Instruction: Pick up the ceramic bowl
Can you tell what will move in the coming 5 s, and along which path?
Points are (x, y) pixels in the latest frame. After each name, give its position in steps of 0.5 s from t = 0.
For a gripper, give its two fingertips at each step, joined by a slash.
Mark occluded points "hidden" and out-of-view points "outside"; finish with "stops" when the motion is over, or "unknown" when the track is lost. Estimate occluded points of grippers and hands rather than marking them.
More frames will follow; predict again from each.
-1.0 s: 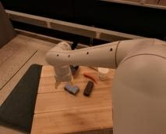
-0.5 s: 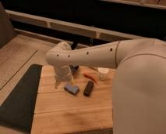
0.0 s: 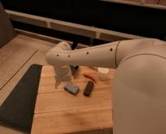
robot's right gripper: (58, 88)/(74, 86) (58, 88)/(74, 86) (58, 88)/(74, 86) (62, 78)/(78, 75) (63, 68)/(78, 66) (73, 62)/(87, 62) (78, 58)/(91, 58) (78, 59)/(91, 59) (77, 63)/(89, 62) (74, 67)/(86, 66) (75, 69)/(84, 68)

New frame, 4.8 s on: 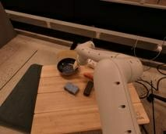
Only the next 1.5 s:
black ceramic bowl: (68, 67) (68, 67) (68, 65) (71, 61)
robot's right gripper: (74, 69)/(85, 68) (76, 67)/(80, 67) (78, 61)/(79, 61) (76, 49)/(77, 49)

